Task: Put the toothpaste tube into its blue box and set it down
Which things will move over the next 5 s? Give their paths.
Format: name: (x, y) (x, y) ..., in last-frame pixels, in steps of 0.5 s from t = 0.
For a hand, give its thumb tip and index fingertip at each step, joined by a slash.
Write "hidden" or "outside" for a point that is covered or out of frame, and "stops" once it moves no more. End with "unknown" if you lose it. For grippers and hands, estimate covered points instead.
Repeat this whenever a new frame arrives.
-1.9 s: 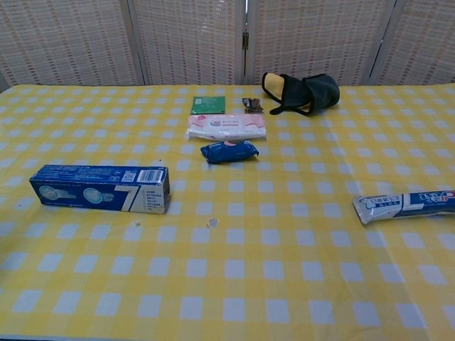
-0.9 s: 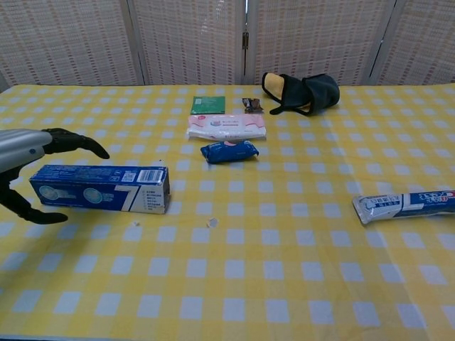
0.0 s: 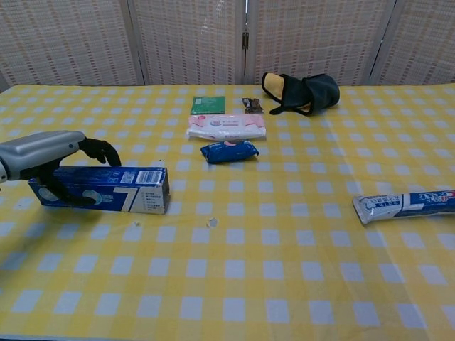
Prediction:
blue toothpaste box: (100, 189) (97, 191) (92, 191) (91, 185) (89, 181) (85, 177) (80, 175) (77, 173) (76, 167) (90, 151) (114, 136)
blue and white toothpaste tube: (415, 205) (415, 205) (415, 205) (415, 205) (415, 205) (414, 204) (398, 192) (365, 163) (328, 106) (271, 48) (217, 15)
left robot hand: (96, 202)/(119, 168) (91, 205)/(109, 173) (89, 201)/(104, 177) (87, 197)/(102, 170) (84, 193)/(100, 166) (80, 190)/(96, 162) (74, 188)/(89, 158) (69, 186)/(82, 156) (71, 181)/(82, 150) (87, 167)/(93, 134) (110, 154)/(114, 118)
right robot hand: outside outside outside (446, 206)/(393, 157) (411, 217)/(373, 182) (391, 222)/(364, 194) (375, 205)/(356, 179) (357, 166)/(345, 136) (336, 83)/(340, 51) (294, 17)/(309, 0) (243, 0)/(261, 0)

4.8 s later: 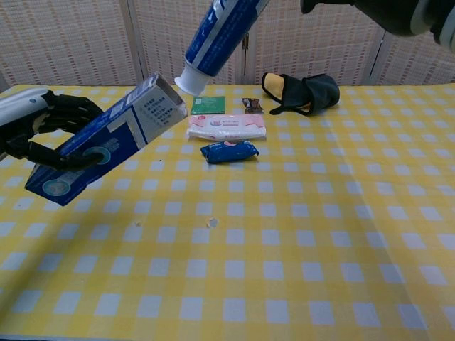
blue toothpaste box: (108, 139) (114, 132) (107, 126) (116, 118) (129, 97) (112, 70) (100, 53) (67, 18) (55, 10) (65, 47) (85, 118)
blue and white toothpaste tube: (230, 21) (214, 11) (222, 6) (214, 3) (200, 18) (174, 28) (156, 21) hidden hidden hidden hidden
left robot hand: (104, 157)/(108, 121) (111, 150)/(114, 114) (104, 143)/(107, 109) (112, 138)/(114, 101) (123, 119)/(121, 80) (109, 89)/(102, 51) (97, 72)/(87, 33) (73, 28)/(46, 6) (62, 19)/(33, 3) (70, 60)/(48, 34) (82, 136)/(76, 100)
right robot hand: (259, 0)/(277, 0) (237, 0)/(254, 0) (242, 0)/(259, 0) (238, 1)/(253, 0) (255, 16)/(240, 0) (252, 26)/(240, 0) (252, 15)/(246, 0) (279, 0)/(276, 0) (337, 0)/(331, 0) (369, 0)/(364, 0) (367, 0)/(362, 0)

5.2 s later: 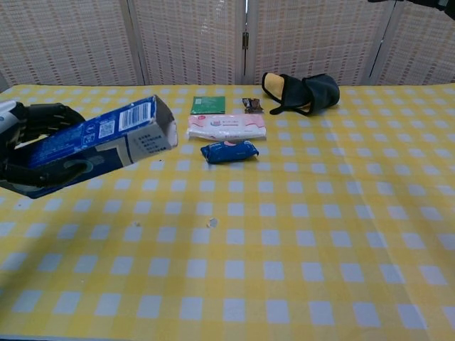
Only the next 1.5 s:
blue toothpaste box: (92, 147) (85, 215) (97, 223) (96, 227)
left robot hand: (87, 166)/(87, 127) (85, 229)/(95, 198) (83, 221)/(103, 156) outside
right robot hand: (367, 0)/(361, 0) (356, 9)/(345, 0) (358, 16)/(345, 0) (393, 99)/(367, 30)

